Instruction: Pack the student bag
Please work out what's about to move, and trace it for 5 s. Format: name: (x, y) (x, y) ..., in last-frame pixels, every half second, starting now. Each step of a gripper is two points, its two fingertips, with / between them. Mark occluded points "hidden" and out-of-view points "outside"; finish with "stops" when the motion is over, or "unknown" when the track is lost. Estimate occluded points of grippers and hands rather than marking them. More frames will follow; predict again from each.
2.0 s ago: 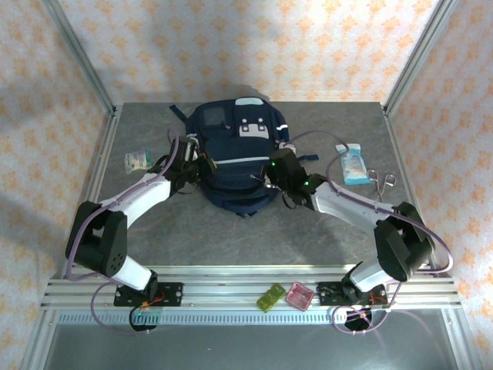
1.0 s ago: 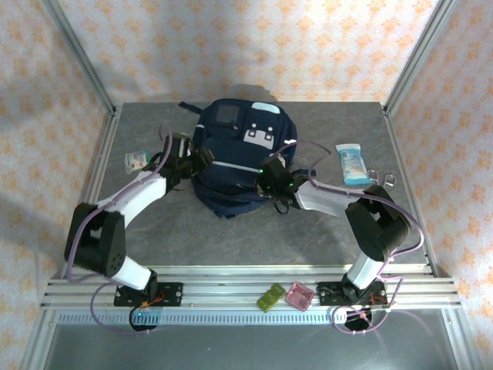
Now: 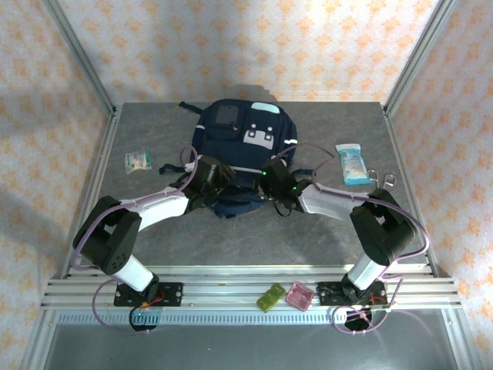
navy blue backpack: (242, 156) (246, 151) stops
left gripper: (229, 173)/(233, 180) (226, 176)/(229, 180) (229, 169)/(231, 174) (231, 163)/(233, 168) (233, 158)/(235, 163) (233, 158)/(236, 163) (232, 156)/(234, 161) (232, 155)/(234, 160) (234, 149)/(237, 154) (240, 155)/(244, 162) (244, 158)/(248, 165)
right gripper: (256, 188)/(257, 183) (257, 190)/(257, 184) (255, 188)/(256, 181) (253, 187)/(255, 178) (252, 185)/(253, 174) (252, 179)/(253, 168) (248, 176)/(248, 165) (245, 171)/(246, 163) (253, 176)/(253, 170) (258, 175)/(259, 170) (253, 178)/(254, 171)

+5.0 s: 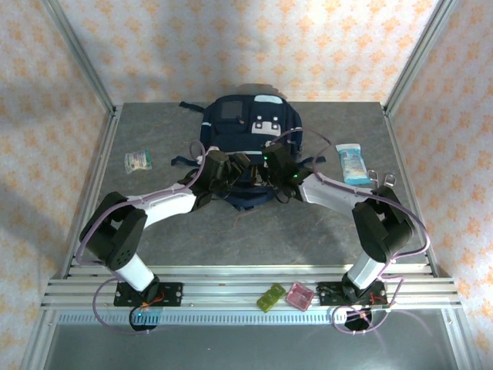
navy blue backpack: (250, 150) (250, 150) (249, 149) (246, 147) (244, 147) (237, 152) (236, 152) (237, 151) (236, 151) (231, 156) (231, 156)
left gripper: (244, 158)/(248, 165) (238, 170)/(240, 175) (233, 170)/(235, 174) (231, 169)/(232, 173) (226, 168)/(228, 173) (216, 166)/(218, 171) (228, 168)/(230, 174) (228, 175)/(230, 179) (220, 174)/(221, 179) (211, 175)/(213, 180) (222, 177)/(224, 183)
right gripper: (253, 178)/(254, 171) (252, 182)/(253, 175) (259, 185)/(260, 179) (271, 179)/(272, 174) (268, 177)/(269, 172) (249, 189)/(249, 184) (248, 191)/(248, 186) (253, 188)/(254, 182) (248, 189)/(249, 183) (234, 198)/(235, 191) (238, 197)/(239, 190)

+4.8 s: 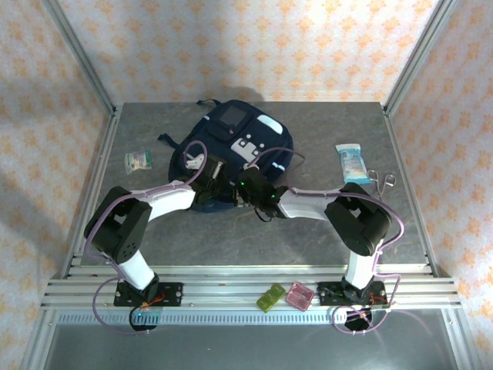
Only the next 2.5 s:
left gripper: (222, 177)/(224, 183) (222, 177)/(224, 183) (225, 154)/(230, 163) (154, 168)/(186, 160) (126, 185)/(164, 170) (125, 187)/(162, 173)
right gripper: (235, 198)/(236, 192) (243, 195)/(244, 188) (262, 183)/(264, 171) (311, 162)/(338, 175) (337, 167)/(372, 187) (341, 171)/(377, 189)

